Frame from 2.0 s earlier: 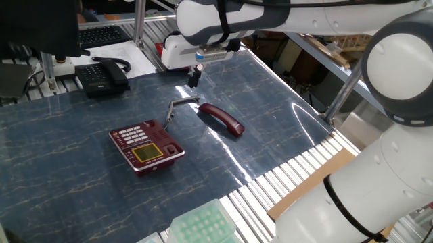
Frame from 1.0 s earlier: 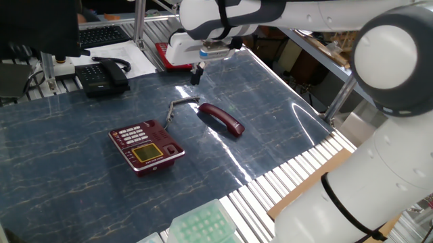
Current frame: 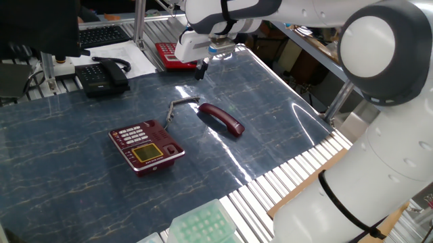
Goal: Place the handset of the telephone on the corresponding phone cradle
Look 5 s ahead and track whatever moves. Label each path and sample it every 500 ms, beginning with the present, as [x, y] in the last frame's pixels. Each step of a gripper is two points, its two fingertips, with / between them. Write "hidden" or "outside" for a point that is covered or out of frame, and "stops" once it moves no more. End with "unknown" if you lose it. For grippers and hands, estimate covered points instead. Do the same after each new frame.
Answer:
robot gripper: [197, 80]/[200, 78] [197, 80]/[200, 78] [198, 80]/[201, 79] [198, 80]/[202, 79] [198, 80]/[202, 79] [198, 82]/[202, 81] [202, 84]/[206, 83] [202, 88]/[205, 87] stops

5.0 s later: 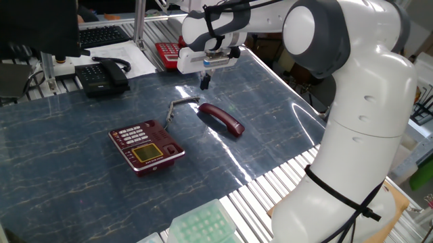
robot gripper: [202, 89]/[206, 88] [197, 90]/[211, 88] [192, 92]/[216, 86] [193, 93]/[216, 86] [196, 96]/[217, 89] [200, 101]/[220, 92] [200, 103]/[220, 95] [200, 103]/[220, 95] [200, 103]/[221, 95] [201, 105]/[221, 96] [207, 111]/[226, 103]

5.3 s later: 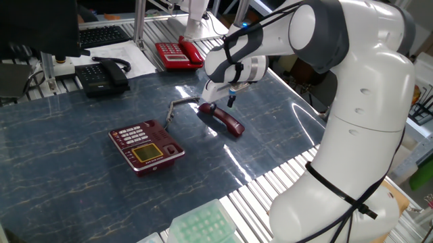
maroon telephone handset: [222, 118] [222, 118] [222, 118] [222, 118] [222, 118] [222, 118] [223, 118] [222, 118] [220, 115] [218, 112] [217, 111]

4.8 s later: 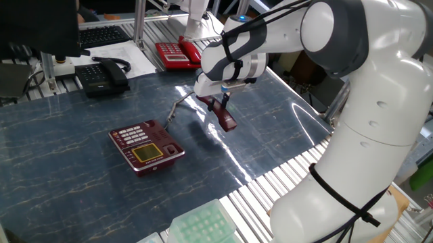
maroon telephone handset: [217, 111] [218, 111] [218, 111] [213, 113] [207, 115] [196, 119] [185, 127] [183, 130] stops
robot gripper: [210, 111]/[223, 107] [210, 111]/[223, 107] [210, 111]/[223, 107] [205, 113]/[218, 109] [199, 115]/[212, 111] [188, 120]/[202, 117] [176, 127]/[191, 124] [173, 129]/[189, 126] [173, 130]/[188, 127] stops

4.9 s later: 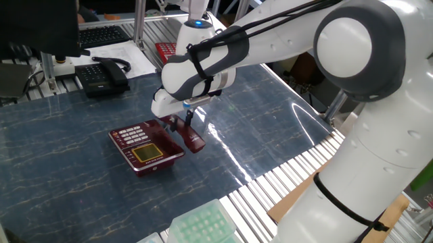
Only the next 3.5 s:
maroon telephone handset: [183, 131] [175, 133] [170, 132] [166, 132] stops
robot gripper: [173, 132]/[187, 126] [165, 134]/[179, 128] [161, 133]/[175, 129] [156, 132]/[171, 129] [155, 133]/[170, 129] stops

